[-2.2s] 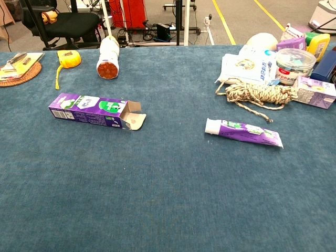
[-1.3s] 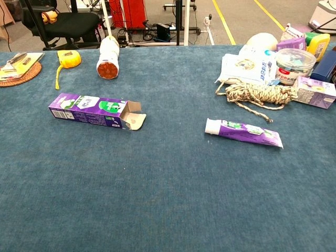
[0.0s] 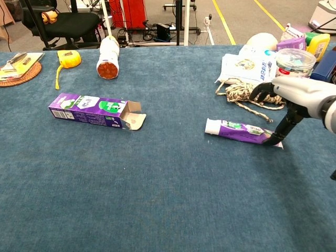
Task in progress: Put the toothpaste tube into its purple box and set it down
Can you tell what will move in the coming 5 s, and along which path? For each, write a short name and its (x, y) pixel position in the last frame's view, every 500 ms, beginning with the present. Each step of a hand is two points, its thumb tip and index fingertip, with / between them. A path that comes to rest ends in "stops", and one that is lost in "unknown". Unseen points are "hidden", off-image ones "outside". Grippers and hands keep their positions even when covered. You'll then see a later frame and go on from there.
purple toothpaste tube: (244, 132) (244, 132) (244, 132) (244, 132) (250, 121) (268, 107) (284, 100) (290, 95) (293, 91) (294, 82) (288, 71)
purple toothpaste box: (93, 111) (93, 111) (93, 111) (93, 111) (93, 111) (93, 111) (93, 111) (93, 111) (91, 113) (93, 105) (106, 94)
left hand: outside outside outside outside outside outside (32, 106)/(76, 56) (63, 120)/(106, 81) (73, 123)/(102, 96) (78, 116)/(99, 92) (91, 106)/(111, 79)
right hand: (263, 144)/(250, 99) (253, 144)/(246, 110) (246, 146)/(243, 118) (242, 143)/(242, 122) (247, 128)/(248, 112) (264, 114)/(263, 98) (278, 107)/(276, 92) (284, 102)/(282, 86) (288, 99)/(286, 83) (290, 91)/(288, 74) (283, 80)/(282, 61)

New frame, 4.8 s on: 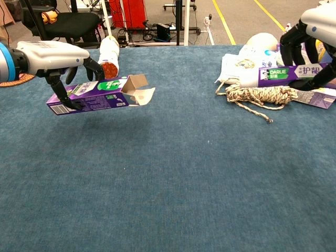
purple toothpaste tube: (293, 75) (279, 64) (267, 64) (262, 73) (256, 83) (253, 89) (254, 94) (253, 96) (249, 97) (240, 94) (219, 88)
purple toothpaste box: (96, 95) (121, 91) (152, 98) (160, 92) (162, 91) (163, 93) (165, 96) (168, 98) (173, 99) (180, 98) (191, 97)
left hand: (81, 108)/(101, 81) (106, 103)/(127, 77) (136, 110)/(158, 83) (143, 104)/(165, 76) (146, 104)/(167, 75) (147, 106)/(168, 78) (149, 108)/(170, 80) (154, 109)/(174, 82) (159, 110)/(178, 82) (165, 111)/(182, 82) (175, 113)/(190, 82)
right hand: (290, 85)/(289, 66) (273, 73)/(271, 53) (259, 73)/(258, 54) (255, 83)/(253, 64) (250, 92)/(247, 73) (248, 98)/(245, 79) (249, 103)/(245, 85) (247, 105)/(242, 89) (244, 106)/(238, 90) (241, 100)/(227, 79) (236, 85)/(206, 53)

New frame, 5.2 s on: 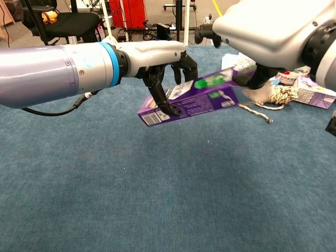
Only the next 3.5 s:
purple toothpaste box: (196, 97) (198, 77) (177, 64) (136, 78) (129, 96) (132, 108) stops
left hand: (178, 114)/(193, 82) (185, 95)/(193, 61) (169, 84)/(175, 48) (125, 94)/(137, 66) (106, 90)/(125, 50) (96, 82)/(123, 28) outside outside
right hand: (234, 79)/(197, 42) (242, 62)/(191, 2) outside outside outside outside outside outside

